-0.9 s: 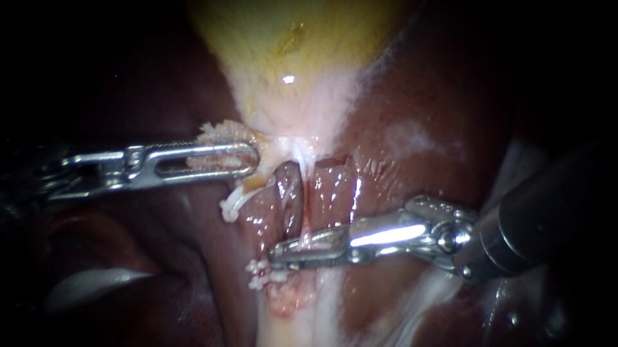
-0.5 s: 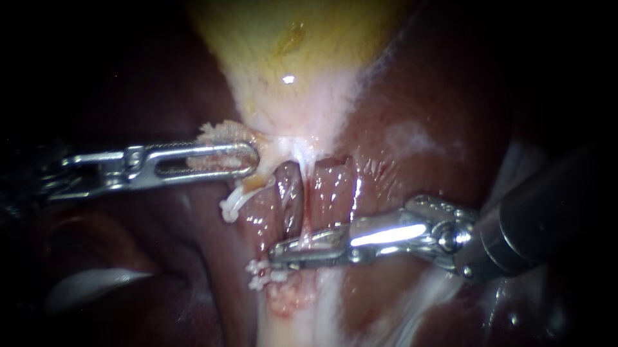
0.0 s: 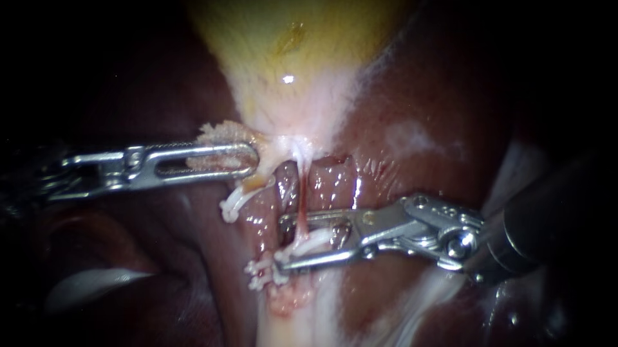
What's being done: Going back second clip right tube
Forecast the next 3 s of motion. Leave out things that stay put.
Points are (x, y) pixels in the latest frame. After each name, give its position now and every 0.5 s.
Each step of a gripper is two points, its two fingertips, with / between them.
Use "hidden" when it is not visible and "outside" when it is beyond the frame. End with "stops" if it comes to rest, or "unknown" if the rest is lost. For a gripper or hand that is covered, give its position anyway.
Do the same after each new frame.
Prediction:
white surgical clip: (306, 246) (306, 249) (306, 243) (308, 234) stops
clipped duct stump with fatty tissue: (245, 162) (245, 162) (245, 162) (245, 162) (245, 162) (249, 163) (262, 168)
left gripper: (258, 160)/(253, 151) (258, 161)/(253, 152) (258, 161)/(253, 152) (259, 162)/(254, 152) (259, 162)/(254, 153) (263, 163)/(258, 154) (279, 166)/(273, 156)
right gripper: (281, 219)/(279, 267) (280, 234)/(283, 286) (283, 233)/(285, 287) (309, 208)/(299, 259) (344, 187)/(341, 243) (376, 169)/(378, 231) (380, 168)/(381, 230)

